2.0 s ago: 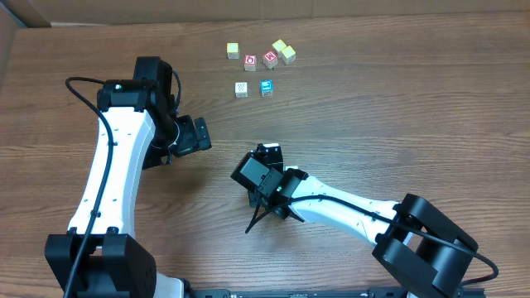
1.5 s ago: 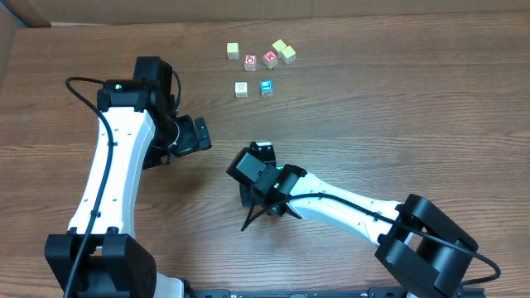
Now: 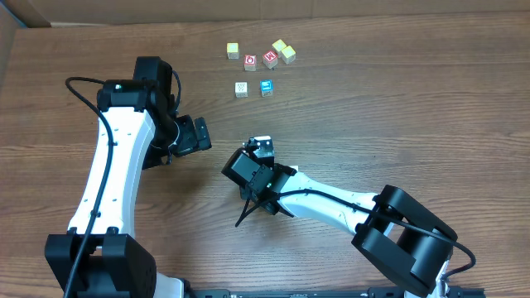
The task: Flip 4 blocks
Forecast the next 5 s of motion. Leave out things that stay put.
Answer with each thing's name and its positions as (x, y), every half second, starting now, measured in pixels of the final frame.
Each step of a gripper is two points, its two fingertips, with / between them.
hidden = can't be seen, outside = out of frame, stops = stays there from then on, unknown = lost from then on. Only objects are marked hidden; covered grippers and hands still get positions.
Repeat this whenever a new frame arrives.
robot's left gripper: (164, 162)/(205, 148) (164, 162)/(205, 148) (164, 162)/(205, 148) (164, 162)/(205, 148) (164, 162)/(205, 148) (165, 149)/(206, 135) (186, 132)/(215, 120) (208, 96)/(220, 92) (226, 80)/(247, 76) (232, 89)/(249, 86) (235, 88)/(248, 87)
robot's right gripper: (258, 175)/(258, 175) (259, 170)/(259, 170) (258, 168)/(259, 168) (255, 159)/(260, 158) (284, 139)/(324, 140) (367, 112)/(404, 126) (376, 110)/(413, 126) stops

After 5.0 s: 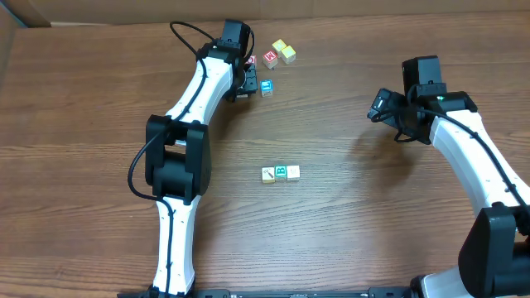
white W letter block: (241, 89) (241, 89) (240, 94) (240, 94) (240, 94) (240, 94) hidden (233, 94) hidden hidden (235, 171)
robot's left gripper: (235, 88)/(248, 87) (237, 89)/(246, 89) (228, 89)/(236, 88) (214, 82)/(239, 80) (229, 91)/(250, 90) (231, 91)/(248, 91) (236, 95)/(243, 96) (226, 94)/(232, 94) (200, 110)/(208, 110) (216, 145)/(223, 144) (234, 175)/(241, 174)

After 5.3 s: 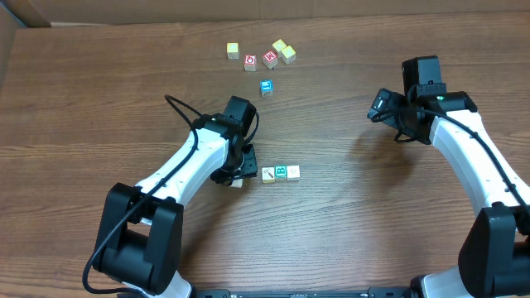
white W letter block: (237, 180) (238, 184) (239, 184) (244, 184) (248, 183) (253, 182) stops
robot's left gripper: (231, 177)/(248, 173) (227, 166)/(228, 166) (220, 184)/(220, 184) (233, 188)/(233, 188) (238, 182)/(238, 182) (242, 179)/(242, 179) (239, 185)/(239, 185) (241, 183)/(241, 183) (243, 181)/(243, 181) (243, 183)/(243, 183) (240, 192)/(241, 192)

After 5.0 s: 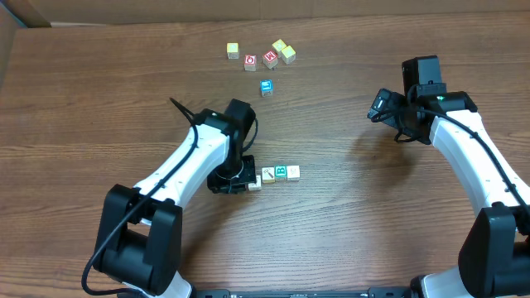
robot's left gripper: (240, 192)/(241, 192) (250, 200)/(250, 200) (254, 192)/(254, 192) (254, 189)/(255, 189) (255, 188)/(255, 188) (258, 186)/(258, 186) (262, 165)/(266, 164) (250, 163)/(268, 161) (244, 163)/(272, 162) (255, 154)/(255, 154) (235, 142)/(235, 142)

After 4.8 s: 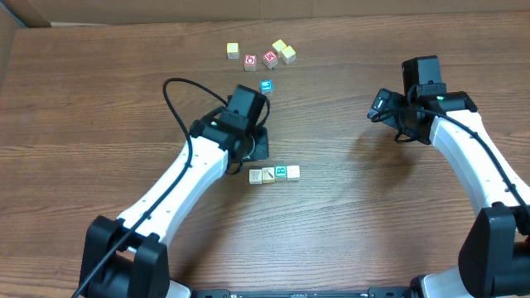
robot's left gripper: (252, 147)/(252, 147) (230, 141)/(231, 141) (231, 158)/(231, 158) (231, 171)/(231, 171) (231, 170)/(232, 170) (233, 164)/(233, 164) (231, 159)/(232, 159) (225, 153)/(226, 153) (218, 150)/(218, 150) (219, 151)/(223, 150) (221, 155)/(221, 155)
robot's right gripper: (376, 110)/(413, 127) (376, 110)/(413, 127) (376, 110)/(413, 127) (372, 108)/(408, 125) (351, 120)/(352, 121) (327, 135)/(327, 135) (329, 127)/(329, 127) (326, 124)/(326, 124) (334, 110)/(334, 110) (333, 113)/(333, 113) (332, 118)/(332, 118)

